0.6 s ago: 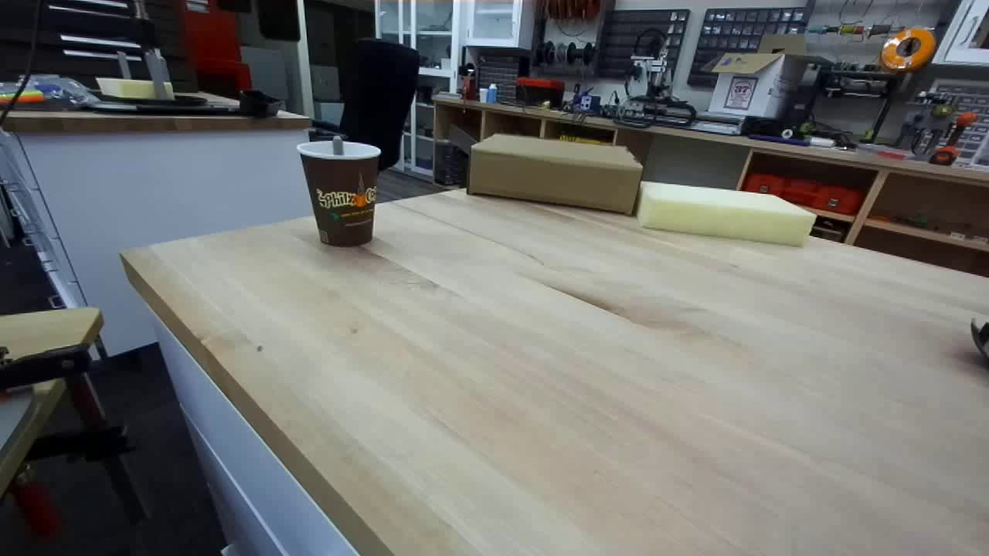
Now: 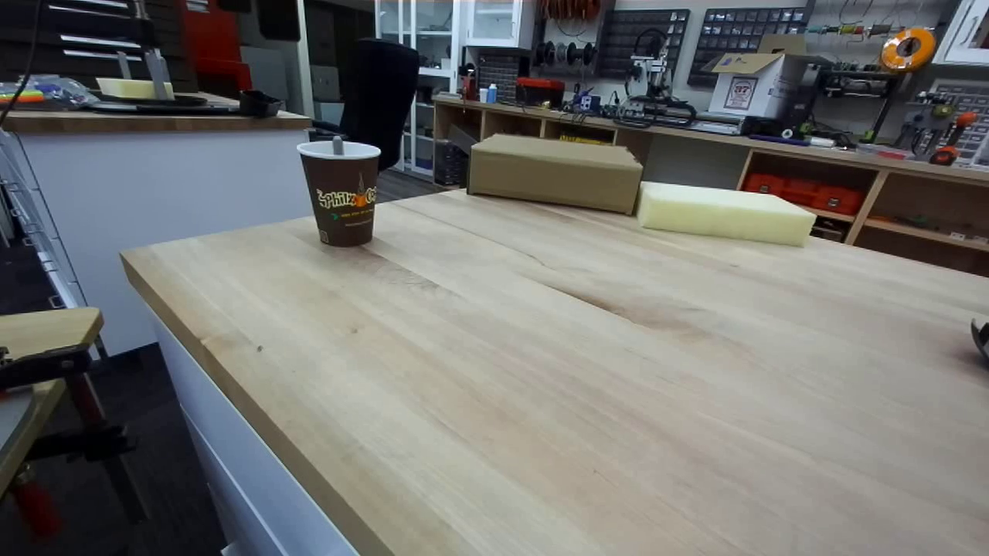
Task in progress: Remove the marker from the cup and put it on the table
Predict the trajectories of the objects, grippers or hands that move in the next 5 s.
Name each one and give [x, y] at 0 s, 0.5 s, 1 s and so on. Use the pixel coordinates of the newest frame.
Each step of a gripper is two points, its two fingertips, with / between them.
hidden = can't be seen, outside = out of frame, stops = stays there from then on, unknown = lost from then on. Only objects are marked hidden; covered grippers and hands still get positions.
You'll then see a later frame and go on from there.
gray marker with black cap: [345, 187] [345, 187] [345, 187] [345, 187] [345, 187] [345, 187] [345, 187] [345, 187] hidden [323, 184] [321, 179]
robot gripper: outside outside outside outside outside [292, 74]/[374, 107] [278, 90]/[358, 125] [272, 122]/[333, 151] [284, 137]/[320, 154] [294, 143]/[311, 152] [292, 136]/[307, 144]

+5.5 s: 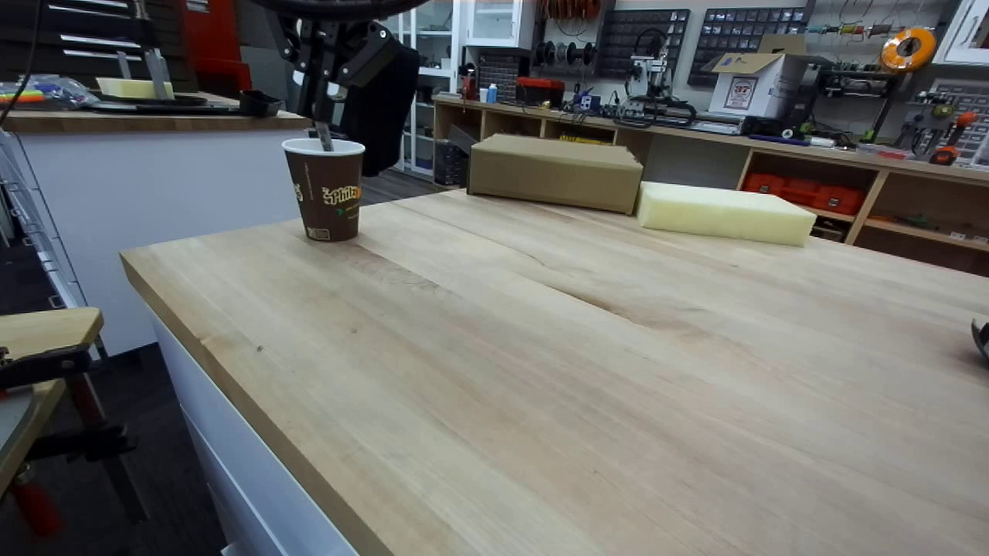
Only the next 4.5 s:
gray marker with black cap: [334, 164] [341, 158] [354, 139] [367, 120] [380, 100] [430, 131] [468, 189] [486, 258] [474, 319] [465, 368]
robot gripper: [306, 117]/[321, 124] [313, 109]/[329, 113] [325, 88]/[340, 93] [337, 66]/[353, 71] [349, 45]/[365, 49] [397, 77]/[413, 81] [437, 95]/[462, 96] [456, 96]/[501, 92] [439, 79]/[521, 66] [425, 65]/[536, 45]

